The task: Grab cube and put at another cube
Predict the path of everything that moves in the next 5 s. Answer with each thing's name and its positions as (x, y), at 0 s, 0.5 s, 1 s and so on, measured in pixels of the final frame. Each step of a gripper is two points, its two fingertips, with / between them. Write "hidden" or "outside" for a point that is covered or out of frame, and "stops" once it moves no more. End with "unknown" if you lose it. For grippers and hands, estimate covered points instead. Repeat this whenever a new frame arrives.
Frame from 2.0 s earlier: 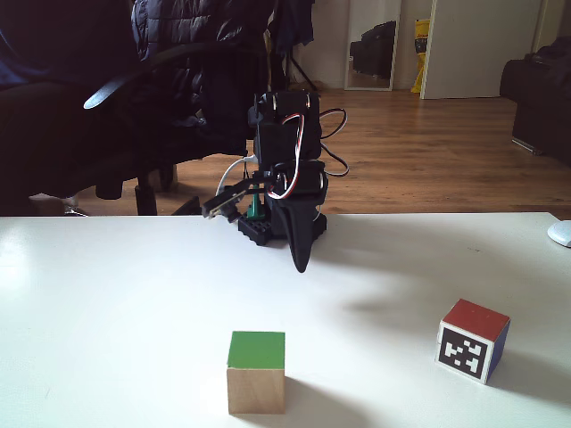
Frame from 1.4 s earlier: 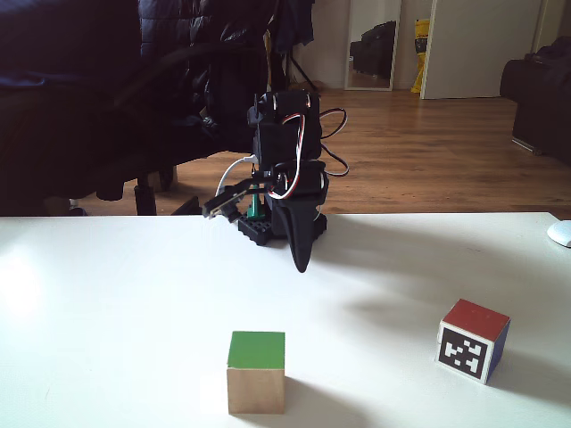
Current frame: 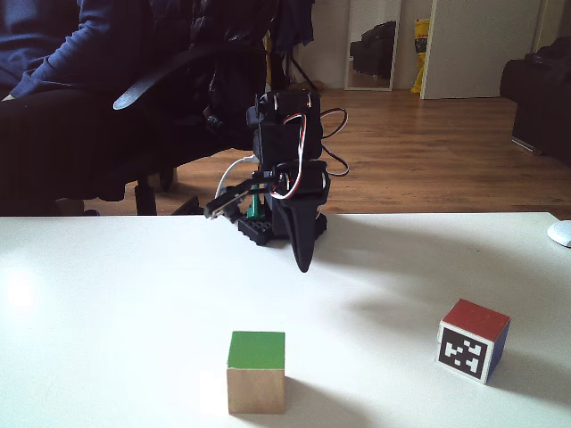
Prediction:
gripper: (306, 271)/(306, 271) (306, 271)/(306, 271) (307, 271)/(307, 271) (307, 271)/(307, 271) (307, 271)/(307, 271) (304, 258)/(304, 258) (292, 255)/(293, 254) (280, 267)/(282, 280) (271, 290)/(270, 316) (264, 307)/(261, 347) (277, 313)/(279, 358)

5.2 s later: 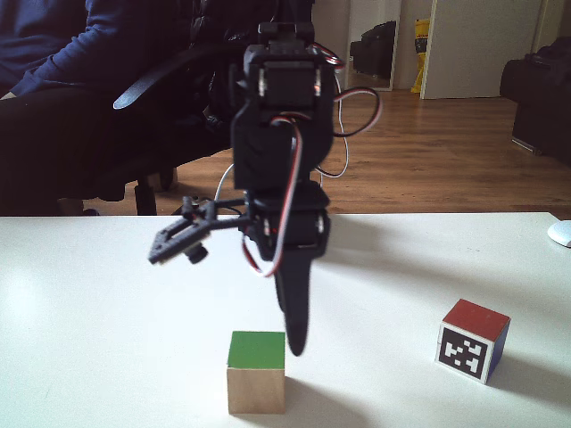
wooden cube with green top: (256, 372) (256, 373) (256, 374) (255, 377) (254, 381) (242, 389) (291, 349) (359, 295) (454, 231) (469, 267) (473, 284)
gripper: (286, 315)/(292, 360) (293, 336)/(300, 387) (291, 351)/(295, 396) (281, 357)/(283, 407) (266, 361)/(252, 420) (232, 378)/(216, 416) (245, 374)/(230, 411) (334, 290)/(338, 315) (433, 226)/(458, 238) (449, 257)/(477, 275) (447, 277)/(474, 299)

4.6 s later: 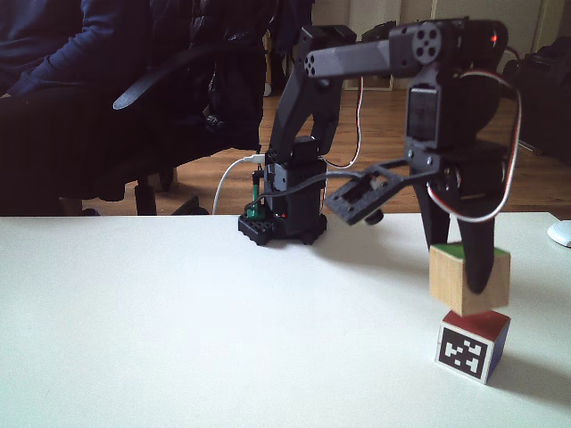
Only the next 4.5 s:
wooden cube with green top: (469, 276) (474, 285) (477, 288) (478, 294) stops
gripper: (447, 265)/(474, 284) (447, 278)/(474, 300) (454, 279)/(482, 301) (453, 284)/(481, 309) (455, 282)/(489, 315) (463, 236)/(509, 262) (365, 216)/(385, 212) (300, 270)/(300, 270) (298, 274)/(298, 274) (295, 274)/(295, 274)

